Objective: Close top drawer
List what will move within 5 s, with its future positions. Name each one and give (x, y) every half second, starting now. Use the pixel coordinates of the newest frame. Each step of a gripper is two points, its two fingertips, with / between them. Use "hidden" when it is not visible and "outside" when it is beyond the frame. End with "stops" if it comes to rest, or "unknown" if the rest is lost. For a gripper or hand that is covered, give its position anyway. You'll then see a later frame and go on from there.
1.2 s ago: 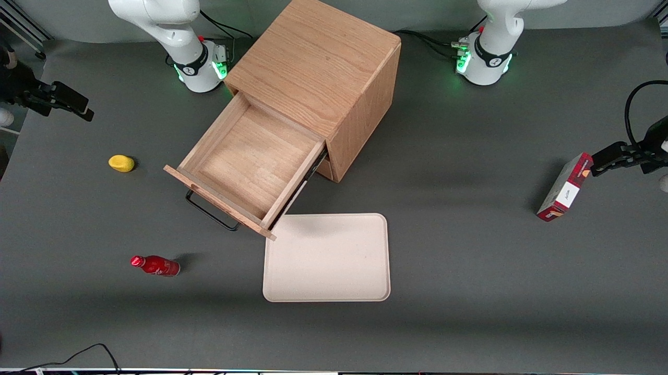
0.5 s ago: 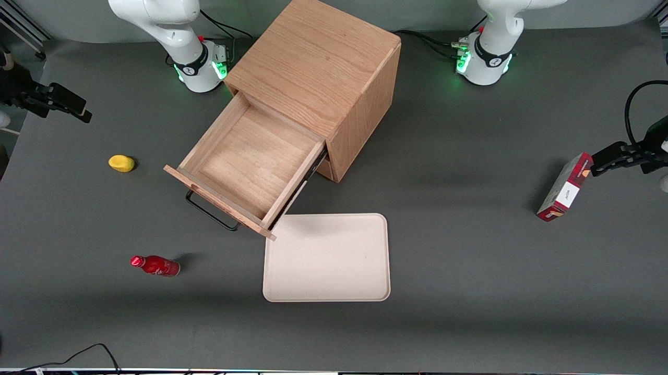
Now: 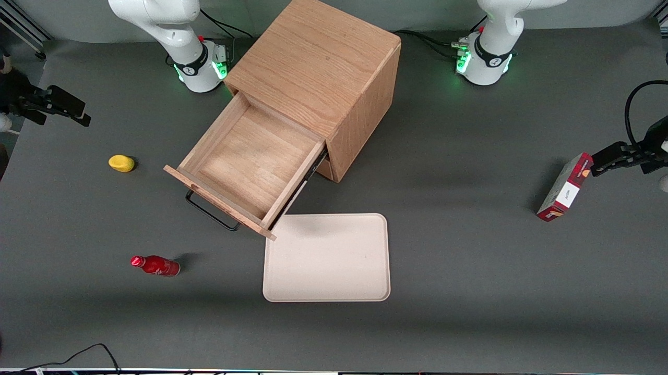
wooden top drawer: (250, 161) (250, 161) (250, 161) (250, 161) (250, 161) (250, 161) (250, 161) (250, 161) (250, 161) (253, 158) (260, 149)
gripper: (48, 122)/(89, 123) (83, 155)/(126, 147) (116, 180)/(157, 165) (130, 201)/(159, 170) (144, 216)/(169, 185) (171, 226)/(191, 198) (184, 230)/(203, 203) (191, 238)/(209, 212) (196, 237)/(215, 212) (200, 230)/(221, 207) (203, 216)/(223, 194)

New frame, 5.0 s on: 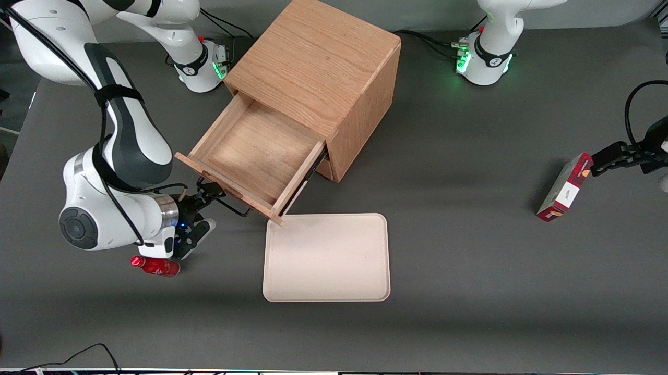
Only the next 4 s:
wooden top drawer: (260, 149) (269, 137) (279, 125) (294, 105) (299, 97) (303, 93) (306, 89) stops
gripper: (202, 216)/(223, 194) (209, 201)/(230, 180) (219, 186)/(239, 166) (235, 166)/(257, 147) (249, 148)/(271, 130) (251, 143)/(273, 125) (249, 141)/(272, 122) (207, 118)/(240, 98) (102, 65)/(146, 65)

